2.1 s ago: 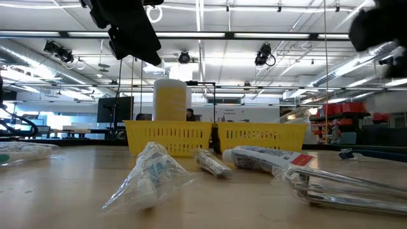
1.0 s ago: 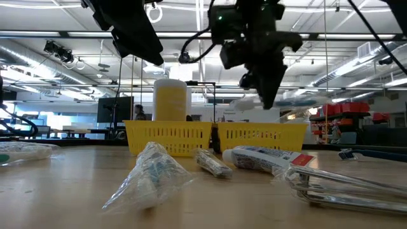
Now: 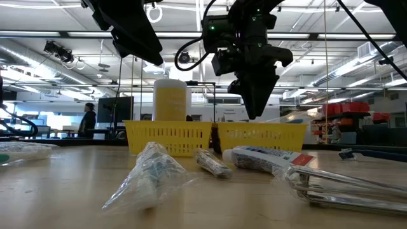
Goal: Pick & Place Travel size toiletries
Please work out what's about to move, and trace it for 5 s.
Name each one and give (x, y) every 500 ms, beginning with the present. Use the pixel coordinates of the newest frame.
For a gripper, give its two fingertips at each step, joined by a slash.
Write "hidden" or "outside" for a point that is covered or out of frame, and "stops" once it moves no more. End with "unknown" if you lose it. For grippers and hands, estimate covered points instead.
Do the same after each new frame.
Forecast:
small white toothpaste tube: hidden hidden hidden hidden hidden hidden hidden hidden (351, 88) (283, 86) (250, 107)
robot's right gripper: (259, 115)/(253, 118) (281, 116)/(273, 116) (300, 104)/(294, 105) (330, 78)/(321, 81) outside outside outside outside outside (265, 81)/(265, 82) (243, 114)/(244, 113)

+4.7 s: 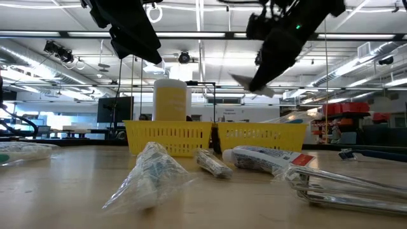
small white toothpaste tube: (252, 86) (249, 117) (251, 131) (252, 135) stops
dark blue razor: (376, 155) (376, 155) (376, 155) (376, 155) (376, 155) (376, 155) (376, 155) (352, 115) (326, 72) (301, 30) hidden
robot's left gripper: (160, 61)/(159, 48) (160, 62)/(158, 51) (154, 71)/(153, 63) (155, 70)/(153, 63) (158, 68)/(157, 60) (159, 67)/(159, 59) (162, 67)/(162, 59) (161, 67)/(162, 59) (168, 61)/(170, 52) (187, 41)/(190, 32) (207, 9)/outside
robot's right gripper: (250, 90)/(250, 91) (245, 120)/(245, 120) (248, 133)/(249, 133) (249, 135)/(250, 134) (256, 116)/(258, 116) (327, 101)/(327, 104) (381, 135)/(377, 135) (380, 167)/(377, 164) (368, 149)/(367, 149) (299, 33)/(298, 36) outside

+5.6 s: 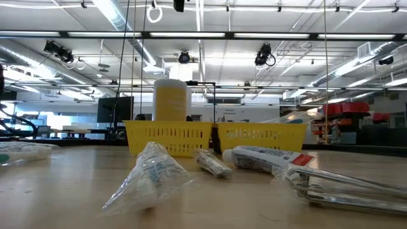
dark blue razor: hidden hidden (181, 13) (179, 47) (172, 92) (164, 107) (175, 104) (172, 114) hidden hidden hidden
robot's left gripper: outside outside outside (188, 69)/(189, 69) (168, 106)/(168, 106) (159, 125)/(159, 125) (172, 107)/(172, 107) (167, 126)/(167, 126) (162, 134)/(162, 134) (169, 127)/(170, 128) (160, 80)/(162, 76)
robot's right gripper: outside outside outside (253, 56)/(256, 63) (265, 76)/(267, 81) (265, 83)/(267, 88) (253, 71)/(253, 76) (251, 70)/(252, 75) (251, 70)/(252, 75) (251, 70)/(252, 75) (259, 66)/(256, 75)

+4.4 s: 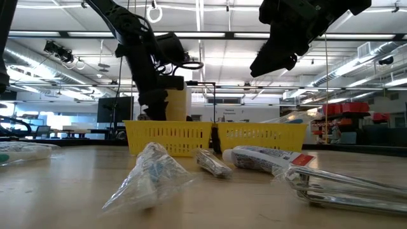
small plastic-wrapped grey toiletry: (213, 163) (213, 163) (213, 163) (213, 163) (213, 163) (213, 163) (209, 163) (204, 162) (200, 161) (197, 159) (190, 141)
robot's left gripper: (166, 131)/(166, 132) (166, 92)/(167, 90) (123, 52)/(124, 40) (82, 63)/(88, 52) (92, 84)/(93, 74) (153, 51)/(151, 37) (204, 70)/(195, 63) (228, 139)/(214, 141) (205, 168)/(190, 171) (199, 169)/(195, 170) (191, 121)/(189, 120)
robot's right gripper: (251, 70)/(252, 75) (257, 64)/(255, 73) (261, 75)/(258, 85) (269, 91)/(268, 101) (283, 62)/(273, 76) (299, 61)/(282, 74) (303, 74)/(287, 84) (316, 98)/(301, 104) stops

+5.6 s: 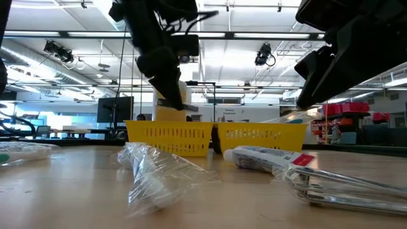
small plastic-wrapped grey toiletry: (177, 106) (164, 135) (167, 146) (167, 146) (167, 146) (167, 146) (167, 146) (167, 146) hidden hidden (167, 146)
blue toothbrush in clear wrapper: (158, 175) (158, 175) (158, 175) (158, 175) (158, 175) (158, 175) (158, 175) (157, 172) (194, 150) (225, 112) (241, 89)
robot's left gripper: (182, 108)/(181, 108) (166, 134)/(166, 134) (165, 137)/(164, 137) (174, 124)/(174, 123) (190, 97)/(189, 94) (166, 87)/(157, 82) (166, 120)/(140, 117) (149, 173)/(118, 179) (163, 164)/(160, 165) (214, 115)/(213, 115) (234, 89)/(235, 89)
robot's right gripper: (315, 100)/(300, 106) (316, 101)/(301, 107) (316, 102)/(301, 107) (316, 101)/(300, 108) (317, 100)/(298, 109) (316, 100)/(298, 109) (314, 98)/(297, 107) (314, 98)/(297, 107) (308, 97)/(293, 105) (268, 71)/(259, 79) (248, 79)/(245, 80)

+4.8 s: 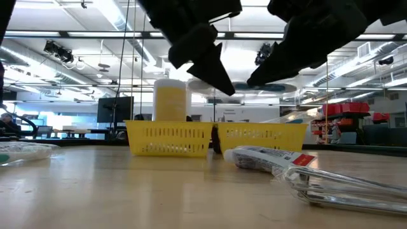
blue toothbrush in clear wrapper: (241, 88) (241, 88) (244, 84) (247, 81) (259, 84) (288, 88) (292, 87) (290, 92) (289, 107) (291, 119) (291, 119)
robot's left gripper: (233, 90)/(233, 90) (233, 92)/(233, 92) (240, 85)/(240, 85) (241, 85)/(241, 85) (241, 85)/(242, 87) (236, 85)/(239, 89) (209, 72)/(208, 78) (183, 71)/(185, 73) (182, 70)/(183, 69) (182, 69)/(183, 68) (182, 67)/(181, 64)
robot's right gripper: (252, 80)/(248, 85) (243, 77)/(240, 76) (250, 90)/(248, 90) (255, 98)/(254, 98) (261, 105)/(261, 105) (286, 111)/(285, 111) (324, 116)/(324, 116) (303, 107)/(303, 108) (297, 125)/(297, 126) (289, 115)/(286, 117) (268, 85)/(266, 88)

